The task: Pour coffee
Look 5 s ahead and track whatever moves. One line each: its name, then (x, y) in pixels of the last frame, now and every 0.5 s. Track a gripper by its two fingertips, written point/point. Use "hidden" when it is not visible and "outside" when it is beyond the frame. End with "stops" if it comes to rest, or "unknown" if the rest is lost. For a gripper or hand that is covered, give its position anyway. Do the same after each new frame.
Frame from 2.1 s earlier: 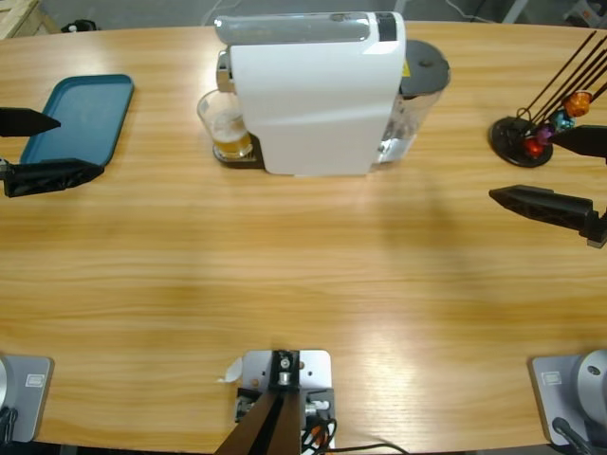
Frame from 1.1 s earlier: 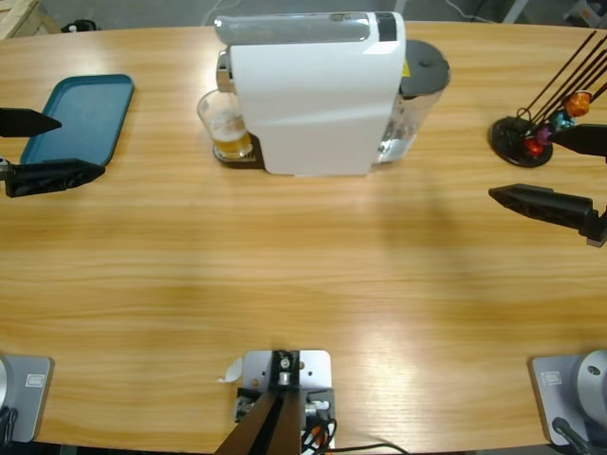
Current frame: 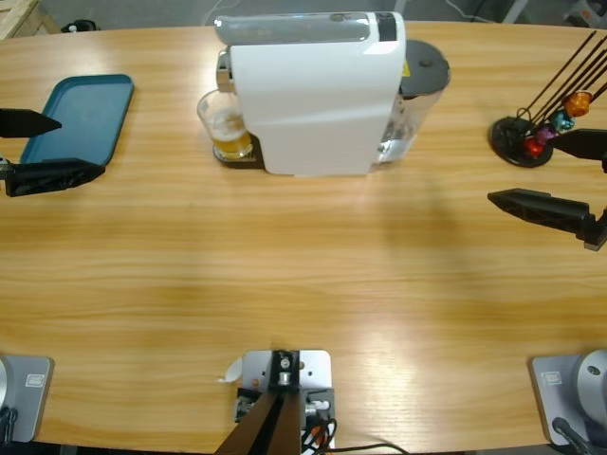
robot's left gripper: (28, 114)/(66, 161) (28, 114)/(66, 161) (28, 115)/(66, 160) (28, 115)/(66, 160) (29, 119)/(68, 165) (29, 120)/(68, 164) (37, 123)/(75, 167) (42, 119)/(81, 161) (42, 114)/(81, 156) stops

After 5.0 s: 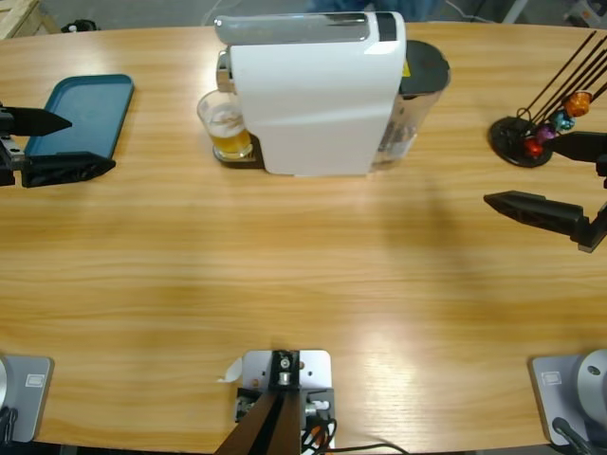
robot's left gripper: (41, 113)/(80, 155) (40, 113)/(80, 155) (39, 112)/(78, 153) (39, 112)/(78, 152) (39, 111)/(78, 152) (39, 112)/(78, 152) (51, 111)/(90, 150) (106, 92)/(138, 135) (141, 80)/(170, 127) (173, 73)/(198, 118) (191, 76)/(214, 119)
robot's right gripper: (504, 200)/(561, 146) (503, 201)/(559, 147) (503, 199)/(559, 145) (502, 198)/(558, 144) (502, 198)/(558, 144) (502, 198)/(558, 144) (502, 199)/(558, 144) (482, 216)/(531, 161) (457, 231)/(503, 178) (444, 236)/(486, 182) (438, 243)/(479, 188)

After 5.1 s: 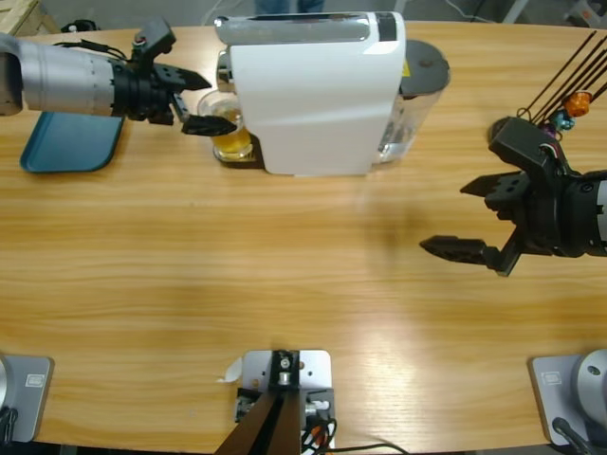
clear glass cup: (226, 124) (226, 124) (226, 123) (214, 124) (191, 119) (149, 105) (112, 101) (75, 98) (69, 101) stops
robot's left gripper: (197, 75)/(220, 118) (214, 102)/(214, 102) (216, 103)/(216, 103) (212, 102)/(212, 102) (187, 107)/(187, 107) (116, 80)/(116, 80) (58, 75)/(58, 75) (57, 84)/(57, 84) (53, 89)/(53, 89) (34, 90)/(80, 105) (3, 96)/(54, 115)
robot's right gripper: (437, 245)/(477, 190) (435, 245)/(473, 191) (435, 245)/(473, 191) (435, 245)/(473, 191) (435, 245)/(473, 191) (435, 245)/(472, 191) (431, 244)/(465, 195) (431, 254)/(462, 203) (432, 254)/(462, 202) (432, 254)/(462, 201) (436, 248)/(469, 193)

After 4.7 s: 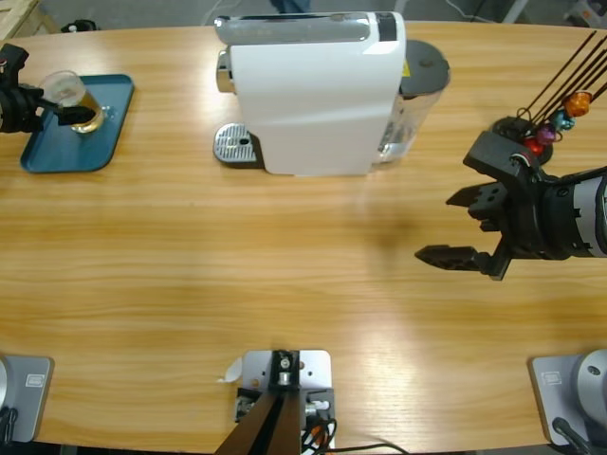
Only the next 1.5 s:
robot's left gripper: (36, 97)/(81, 111) (11, 102)/(59, 132) outside/(8, 161) outside
robot's right gripper: (432, 254)/(462, 201) (453, 220)/(494, 163) (536, 202)/(590, 140) (516, 203)/(570, 144)

